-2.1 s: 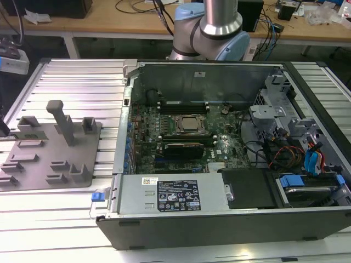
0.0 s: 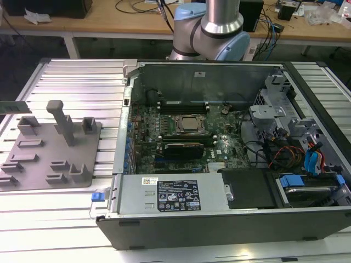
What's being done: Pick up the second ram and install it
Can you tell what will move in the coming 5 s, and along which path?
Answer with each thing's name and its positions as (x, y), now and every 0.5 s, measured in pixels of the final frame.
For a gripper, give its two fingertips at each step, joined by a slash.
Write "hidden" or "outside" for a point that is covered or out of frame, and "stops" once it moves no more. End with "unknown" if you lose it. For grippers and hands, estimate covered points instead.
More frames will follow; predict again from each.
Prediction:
green RAM stick: (0, 108) (0, 101) (0, 94) (0, 87) (0, 85) (2, 85) (14, 85) (25, 85) (37, 86) (52, 86) (66, 86)
gripper: outside outside outside outside outside outside outside (13, 93)/(13, 93) (30, 93)/(30, 93) (46, 93)/(46, 93) (60, 93)/(60, 93)

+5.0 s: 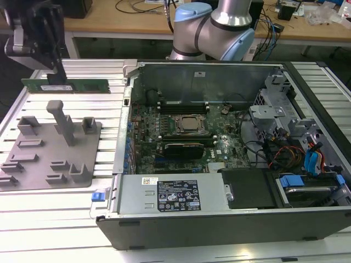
green RAM stick: (66, 86) (80, 86) (94, 86) (108, 87) (123, 87) (139, 88) (154, 88) (165, 88) (171, 88) (171, 87) (171, 83)
gripper: (60, 93)/(60, 93) (73, 93)/(73, 93) (89, 93)/(89, 93) (103, 94)/(103, 94) (118, 94)/(118, 94) (131, 94)/(131, 94) (145, 94)/(145, 94) (160, 95)/(160, 95) (165, 95)/(165, 95) (165, 94)/(165, 94) (164, 89)/(164, 89)

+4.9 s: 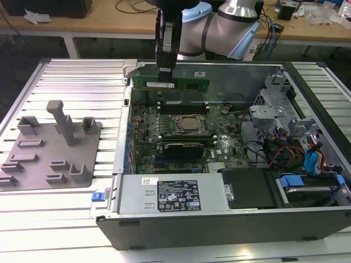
green RAM stick: (171, 84) (173, 82) (180, 82) (185, 88) (186, 95) (186, 101) (186, 105) (186, 108) (186, 110) stops
gripper: (164, 91)/(164, 91) (165, 87)/(165, 87) (174, 87)/(174, 87) (179, 93)/(179, 93) (180, 100)/(180, 100) (180, 105)/(180, 105) (180, 109)/(180, 109) (180, 113)/(180, 113) (180, 116)/(180, 116) stops

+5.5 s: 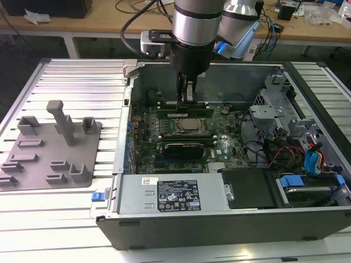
green RAM stick: (185, 114) (185, 117) (185, 117) (185, 117) (184, 118) (184, 120) (184, 122) (184, 124) (185, 127) stops
gripper: (179, 119)/(179, 119) (179, 122)/(179, 122) (179, 122)/(179, 122) (179, 122)/(179, 122) (179, 123)/(179, 123) (178, 125)/(178, 125) (178, 126)/(178, 126) (178, 131)/(178, 131) (179, 132)/(179, 132) stops

